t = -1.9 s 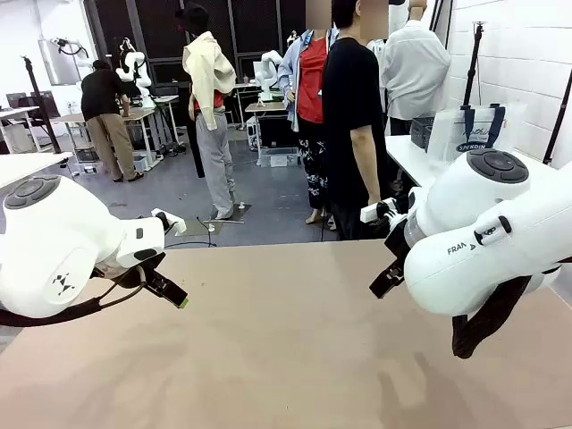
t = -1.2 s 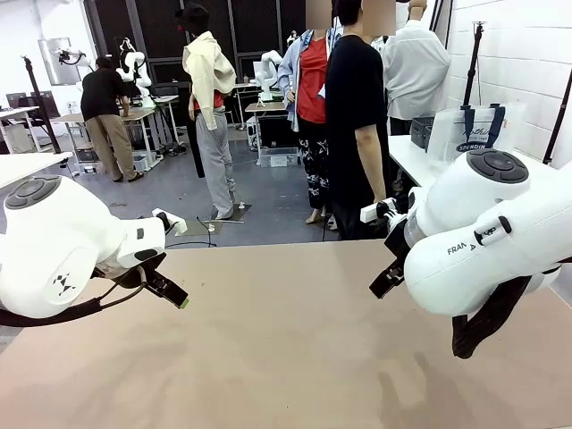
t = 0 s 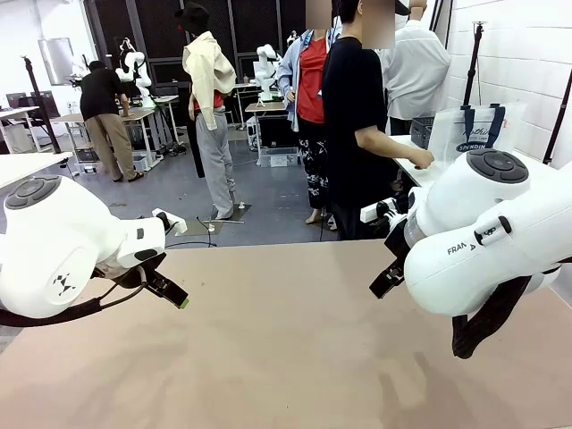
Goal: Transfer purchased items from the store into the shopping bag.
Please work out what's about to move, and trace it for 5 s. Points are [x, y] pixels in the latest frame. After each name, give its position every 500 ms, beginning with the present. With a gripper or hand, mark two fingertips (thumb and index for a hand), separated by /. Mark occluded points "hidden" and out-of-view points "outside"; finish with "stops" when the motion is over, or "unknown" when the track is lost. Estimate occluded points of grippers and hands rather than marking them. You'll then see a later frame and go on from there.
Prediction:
translucent shopping bag with navy handles: [474, 137] [477, 137] [478, 137] [457, 138] [436, 139] [400, 151] [329, 201] [299, 240] [296, 263] [295, 268] [295, 268]
hand on the left: [432, 156]/[429, 166] [437, 156]/[438, 165] [436, 151]/[439, 161] [410, 150]/[413, 160] [384, 149]/[388, 159] [348, 158]/[349, 168] [307, 179]/[306, 191] [282, 200]/[282, 218] [273, 221]/[273, 240] [271, 220]/[268, 236] [272, 221]/[267, 234]
hand on the right: outside outside outside outside outside outside [345, 202]/[355, 225] [324, 228]/[335, 265] [321, 246]/[333, 283] [349, 228]/[359, 250] [372, 220]/[378, 233]

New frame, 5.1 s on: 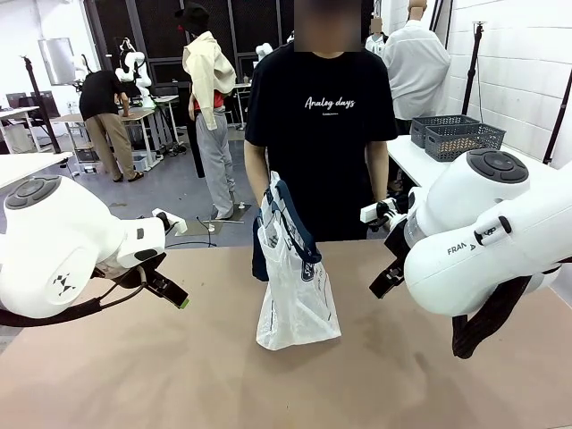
dark gray plastic basket: [464, 142] [464, 142] [464, 142] hidden [464, 142] [464, 142] [464, 142] [464, 142] [463, 141] [457, 136] [451, 132]
hand on the left: [273, 222]/[267, 235] [267, 224]/[261, 240] [278, 229]/[273, 244] [329, 247]/[323, 260] [385, 234]/[379, 246] [405, 228]/[397, 237] [412, 228]/[399, 236] [412, 229]/[396, 237] [413, 221]/[398, 229] [418, 188]/[412, 195] [424, 154]/[426, 161]
hand on the right: [375, 221]/[381, 233] [375, 224]/[382, 237] [355, 193]/[357, 206] outside outside outside outside [435, 128]/[433, 142] [440, 131]/[436, 147] outside outside
robot's left gripper: [183, 306]/[156, 288] [183, 306]/[156, 288] [186, 303]/[158, 286] [190, 280]/[159, 272] [207, 224]/[172, 228] [215, 217]/[181, 223] [229, 202]/[194, 213] [238, 208]/[203, 224] [240, 210]/[206, 227] [244, 210]/[210, 228] [253, 210]/[219, 227]
robot's right gripper: [405, 274]/[375, 295] [405, 274]/[375, 295] [402, 273]/[372, 294] [391, 244]/[358, 259] [373, 193]/[335, 200] [363, 186]/[327, 192] [348, 179]/[311, 183] [321, 178]/[284, 178] [306, 186]/[270, 184] [305, 194]/[269, 192] [310, 204]/[273, 203]

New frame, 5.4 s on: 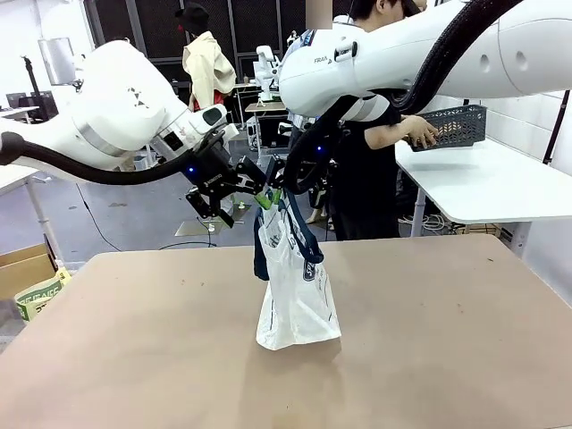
translucent shopping bag with navy handles: [296, 267] [296, 267] [292, 266] [285, 262] [278, 257] [272, 258] [273, 257] [272, 246] stops
dark gray plastic basket: [446, 128] [459, 137] [455, 162] [439, 191] [422, 220] [434, 247] [438, 262] [441, 268] stops
brown spiral notebook: hidden hidden hidden hidden [414, 223] [427, 244] [432, 258] [434, 263] [435, 267] [435, 267] [439, 256]
yellow-handled tool: hidden hidden hidden hidden hidden [458, 283] [466, 301] [469, 307] stops
hand on the left: [428, 128]/[438, 134] [431, 135]/[442, 144] [416, 137]/[417, 162] [398, 155]/[394, 184] [380, 177]/[373, 206] [383, 199]/[379, 227] [380, 220]/[378, 245] [381, 219]/[379, 248] [374, 218]/[375, 246] [367, 209]/[368, 229] [372, 198]/[372, 215]
hand on the right: outside outside outside outside [397, 180]/[412, 194] [406, 194]/[423, 211] [408, 208]/[427, 222] [408, 212]/[428, 226] [410, 206]/[423, 223] [417, 222]/[442, 239] [430, 240]/[465, 249]
robot's left gripper: [267, 209]/[233, 225] [276, 220]/[241, 235] [267, 228]/[241, 236] [259, 233]/[249, 237] [241, 230]/[240, 230] [212, 238]/[212, 238] [196, 240]/[196, 240] [201, 238]/[201, 238] [219, 230]/[219, 230] stops
robot's right gripper: [312, 205]/[276, 203] [312, 207]/[276, 205] [314, 208]/[281, 210] [307, 216]/[293, 218] [311, 216]/[310, 216] [339, 221]/[339, 222] [353, 216]/[353, 217] [336, 206]/[336, 206] stops

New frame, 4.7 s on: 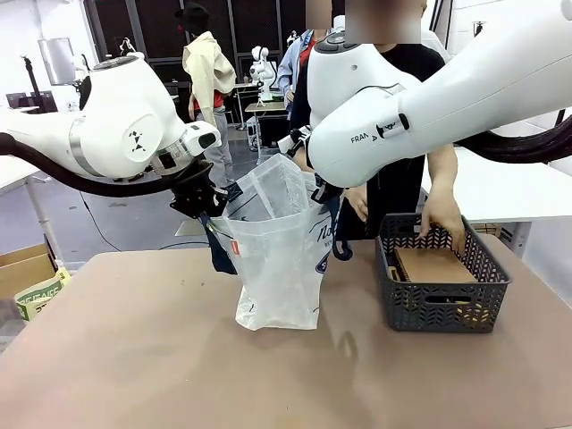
brown spiral notebook: [435, 267] [447, 234] [458, 190] [418, 189] [359, 186] hidden hidden [274, 160] [280, 198] [285, 248] [286, 267]
coiled black cable: hidden hidden [429, 281] [429, 281] [431, 279] [440, 274] [440, 244] hidden hidden hidden [275, 143]
hand on the left: [366, 203]/[366, 220] [384, 199]/[383, 216] [403, 197]/[401, 212] [374, 176]/[376, 191] [325, 168]/[329, 180] [321, 161]/[327, 173] [295, 143]/[295, 157] [261, 142]/[247, 160] [257, 182]/[242, 197] [265, 201]/[250, 209] [263, 164]/[257, 175]
hand on the right: [422, 236]/[459, 251] [444, 218]/[470, 225] [466, 178]/[476, 181] [434, 203]/[450, 213] [406, 277]/[445, 282] [424, 270]/[460, 276] [425, 215]/[449, 228] [416, 175]/[417, 184] outside outside [282, 123]/[283, 153]
robot's right gripper: [334, 209]/[334, 209] [334, 209]/[334, 209] [334, 209]/[334, 209] [334, 209]/[334, 209] [337, 210]/[337, 210] [345, 209]/[344, 209] stops

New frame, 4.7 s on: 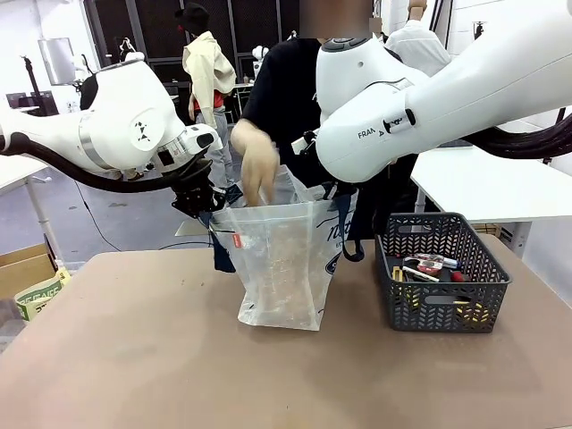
coiled black cable: hidden [275, 143] [267, 180] [271, 227] [293, 290] [297, 302] stops
white marker with blue cap: [440, 260] [440, 260] [440, 260] [440, 260] [440, 260] [440, 260] [440, 260] hidden hidden hidden [408, 176]
thin white pen: [420, 273] [420, 273] [420, 273] [420, 273] [420, 273] [420, 273] [420, 273] hidden hidden hidden [409, 207]
small roll of tape: [429, 267] [429, 267] [429, 267] [429, 267] [429, 267] [429, 267] [429, 267] hidden hidden hidden [407, 192]
yellow utility knife: [399, 283] [399, 283] [399, 283] [399, 283] [399, 283] [399, 283] [399, 283] hidden hidden hidden [353, 175]
hand on the left: [270, 198]/[254, 206] [259, 140]/[258, 155] [260, 146]/[259, 159] [268, 160]/[267, 173] [287, 185]/[283, 200] [352, 212]/[346, 229] [417, 250]/[401, 268] [424, 278]/[413, 294] [425, 275]/[412, 291] [394, 221]/[390, 235] [353, 171]/[354, 182]
hand on the right: outside [282, 123]/[283, 153] [266, 170]/[279, 185] [256, 198]/[277, 205] outside outside [426, 253]/[438, 260] [426, 270]/[434, 280] [429, 267]/[439, 277] [430, 227]/[430, 246] [409, 182]/[402, 210]

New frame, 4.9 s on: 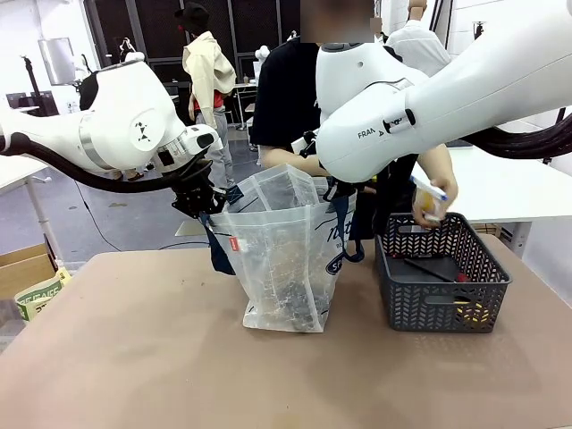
white marker with blue cap: [429, 188] [326, 132] [265, 133] hidden [286, 323] stops
thin white pen: [431, 217] [322, 165] [273, 170] hidden hidden hidden hidden hidden hidden hidden hidden
small roll of tape: [427, 202] [326, 152] [273, 154] hidden [305, 305] stops
yellow utility knife: [370, 182] [286, 145] [242, 132] [241, 143] [268, 161] [283, 260] [290, 289] stops
hand on the left: [370, 178]/[372, 189] [285, 141]/[281, 154] [245, 129]/[236, 141] [246, 140]/[235, 151] [265, 155]/[259, 165] [288, 196]/[272, 210] [309, 143]/[298, 159] [379, 199]/[377, 214] [461, 288]/[468, 302] [447, 283]/[445, 296] [435, 279]/[426, 291]
hand on the right: [430, 194]/[423, 222] [328, 132]/[319, 163] [267, 131]/[270, 165] [268, 154]/[279, 193] [306, 127]/[316, 147] outside [414, 220]/[425, 226] [419, 235]/[430, 243] [426, 255]/[436, 265] [439, 263]/[451, 272] [450, 269]/[463, 278]

